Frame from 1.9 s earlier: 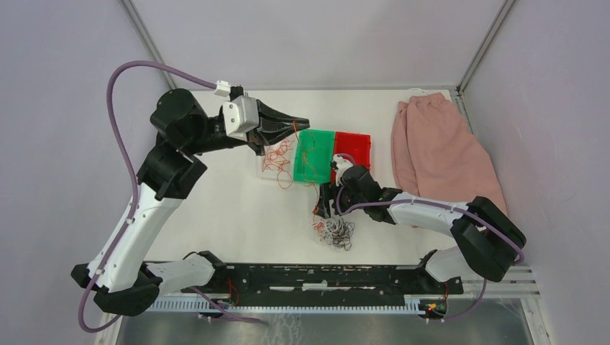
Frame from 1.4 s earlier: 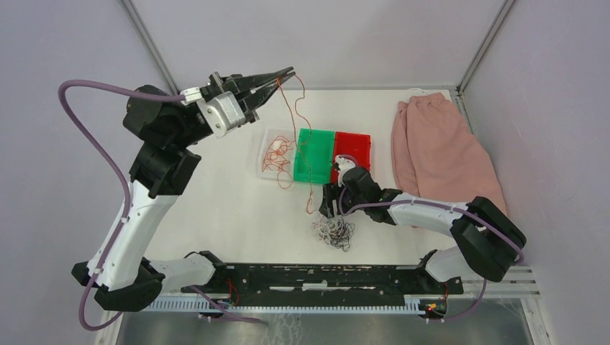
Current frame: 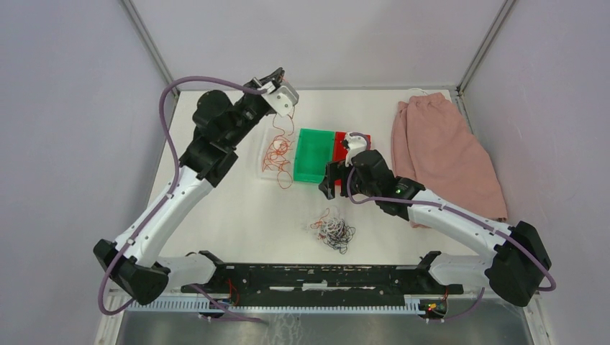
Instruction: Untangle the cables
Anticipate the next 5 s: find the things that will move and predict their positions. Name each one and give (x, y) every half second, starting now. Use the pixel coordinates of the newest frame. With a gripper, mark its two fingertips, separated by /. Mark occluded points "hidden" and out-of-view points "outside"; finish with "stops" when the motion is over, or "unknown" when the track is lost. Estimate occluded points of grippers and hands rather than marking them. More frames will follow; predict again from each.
orange cable: (283, 140) (281, 146) (279, 151) (279, 154) stops
robot's left gripper: (282, 69)/(282, 69) (271, 80)/(271, 80) (278, 106)/(278, 106) (279, 128)/(279, 128) (279, 134)/(279, 134) (292, 133)/(292, 133) (274, 130)/(277, 132) (263, 124)/(277, 139) (260, 127)/(272, 145) (269, 156)/(276, 173) (267, 151)/(274, 168)
robot's right gripper: (321, 185)/(343, 179) (323, 187)/(345, 180) (325, 187)/(347, 180) (326, 185)/(349, 179) (329, 186)/(352, 181) (331, 188)/(354, 183) (333, 189)/(355, 183) (334, 189)/(356, 184) (332, 197)/(352, 191) (324, 214)/(334, 212) (322, 210)/(323, 209)

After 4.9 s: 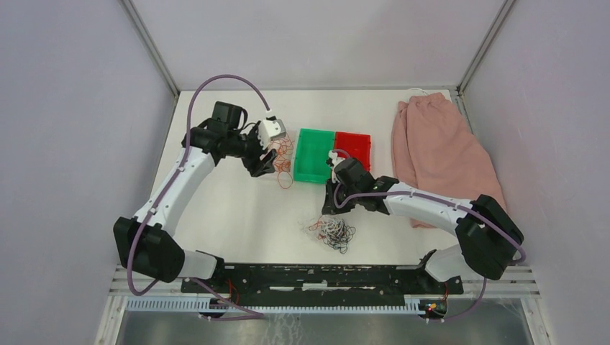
black cable bundle: (337, 234) (337, 234) (337, 234) (333, 229) (328, 223) (323, 225) (319, 225) (307, 212) (304, 206) (310, 205) (304, 216)
orange cable: (323, 226) (323, 226) (322, 226) (320, 220) (317, 209) (310, 203) (309, 202) (308, 188) (310, 175) (314, 164) (305, 141)
white cable: (324, 227) (323, 228) (322, 228) (319, 228) (314, 229) (306, 241) (312, 248) (313, 243) (317, 236) (326, 229) (323, 234)
white cable: (332, 228) (332, 228) (332, 229) (329, 225) (324, 221) (320, 225) (317, 225) (307, 213) (305, 207) (310, 207) (304, 216)
robot's left gripper: (267, 153)/(274, 171) (266, 149)/(273, 167) (265, 149)/(273, 168) (265, 149)/(273, 168) (281, 173)/(284, 193) (305, 192)/(307, 212) (313, 197)/(313, 199) (317, 170)/(317, 170) (317, 158)/(317, 158) (317, 150)/(317, 150) (317, 124)/(317, 124)
robot's right gripper: (323, 212)/(324, 211) (314, 210)/(328, 208) (317, 213)/(327, 213) (317, 210)/(317, 210) (307, 198)/(307, 197) (301, 185)/(302, 185) (303, 173)/(303, 173) (317, 184)/(334, 174) (311, 196)/(323, 181) (294, 190)/(299, 185) (297, 202)/(303, 196)

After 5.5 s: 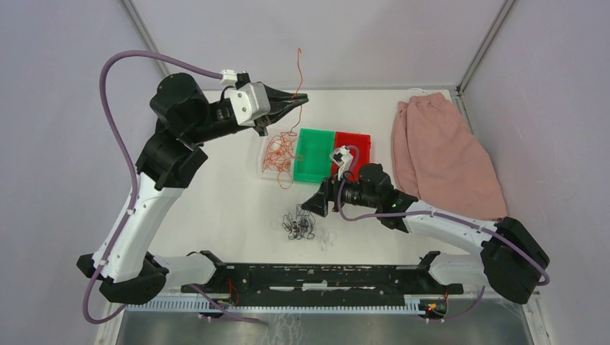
orange cable: (295, 119) (290, 136) (281, 150) stops
white cable: (326, 238) (326, 238) (326, 238) (326, 238) (326, 238) (326, 238) (326, 238) (326, 238) (325, 236) (322, 230) (303, 210)
robot's left gripper: (308, 97)/(308, 97) (299, 116)/(299, 116) (282, 116)/(282, 116) (284, 124)/(284, 124) (285, 136)/(285, 136) (276, 132)/(284, 144) (266, 130)/(276, 148) (257, 156)/(264, 175) (256, 162)/(262, 181) (256, 161)/(262, 180) (266, 166)/(270, 188)
robot's right gripper: (302, 206)/(313, 196) (312, 202)/(326, 193) (322, 199)/(338, 191) (324, 198)/(339, 191) (324, 198)/(339, 190) (325, 197)/(340, 190) (314, 210)/(326, 201) (320, 235)/(330, 227) (313, 227)/(321, 222) (313, 216)/(313, 216) (300, 194)/(300, 194)

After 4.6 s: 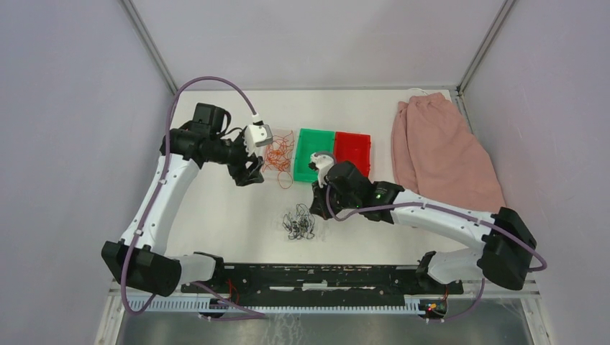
white cable: (321, 229) (300, 206) (285, 190) (281, 183) (286, 171) (300, 164) (348, 173) (340, 149) (342, 156) (345, 161) (346, 163)
robot's left gripper: (257, 161)/(264, 180) (268, 166)/(272, 189) (279, 176)/(281, 200) (286, 186)/(287, 208) (281, 170)/(282, 172) (277, 165)/(277, 166) (272, 160)/(276, 166) (271, 164)/(282, 191) (260, 164)/(275, 188) (255, 160)/(271, 184) (238, 158)/(257, 177)
robot's right gripper: (311, 211)/(311, 211) (298, 191)/(298, 191) (281, 166)/(281, 166) (277, 163)/(277, 163) (291, 158)/(291, 158) (317, 160)/(317, 160) (338, 147)/(338, 147) (353, 125)/(353, 125) (353, 125)/(353, 125) (348, 132)/(358, 130) (304, 166)/(320, 156)

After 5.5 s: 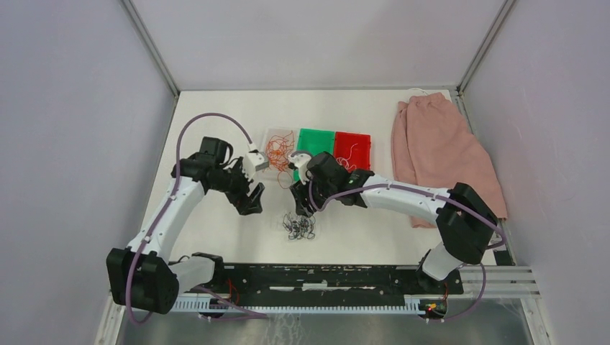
black cable bundle: (299, 223) (299, 223) (299, 223) (291, 213) (282, 203) (282, 211) (277, 204) (286, 197) (299, 190) (277, 179) (243, 182)
white cable: (301, 221) (301, 221) (301, 221) (290, 208) (278, 196) (279, 200) (274, 193) (278, 178) (280, 153) (260, 127) (241, 126)
robot's left gripper: (250, 192)/(262, 210) (269, 210)/(275, 227) (274, 212)/(276, 218) (270, 190)/(270, 190) (268, 176)/(268, 176) (267, 182)/(267, 182) (270, 177)/(270, 177) (267, 155)/(267, 155) (263, 121)/(263, 121) (230, 63)/(230, 63) (226, 67)/(226, 67)
robot's right gripper: (297, 212)/(307, 202) (309, 207)/(321, 199) (323, 189)/(333, 186) (311, 188)/(324, 183) (282, 187)/(294, 174) (273, 186)/(285, 173) (264, 185)/(276, 173) (269, 187)/(281, 177) (286, 199)/(299, 189) (299, 209)/(312, 199) (294, 196)/(308, 184)

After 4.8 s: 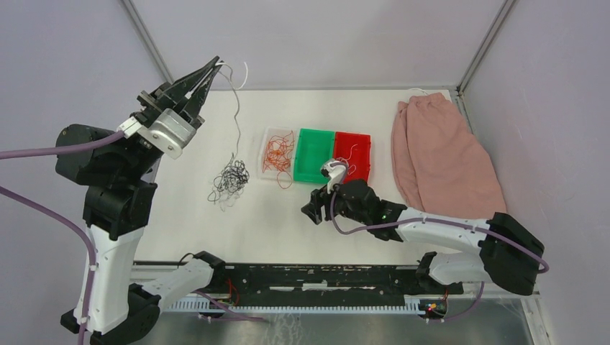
black cable bundle: (230, 181) (271, 184) (297, 187) (300, 189) (304, 192) (310, 195) (293, 196) (258, 207) (259, 213) (258, 217) (255, 219)
white cable: (234, 124) (255, 129) (267, 132) (265, 130) (259, 122) (250, 108) (228, 112) (232, 127) (232, 133) (231, 138) (232, 143)
robot's left gripper: (223, 57)/(223, 57) (237, 82)/(237, 82) (247, 86)/(247, 86) (242, 78)/(242, 78) (231, 65)/(231, 65) (195, 19)/(195, 19) outside (193, 32)/(193, 32) (192, 44)/(192, 44) (193, 48)/(193, 48) (196, 52)/(196, 52)
robot's right gripper: (302, 208)/(316, 198) (280, 169)/(289, 157) (283, 174)/(290, 168) (281, 181)/(288, 174) (301, 202)/(309, 195) (308, 208)/(318, 200) (313, 217)/(325, 207) (292, 202)/(306, 189) (273, 206)/(283, 193) (261, 202)/(270, 188) (245, 208)/(255, 191)

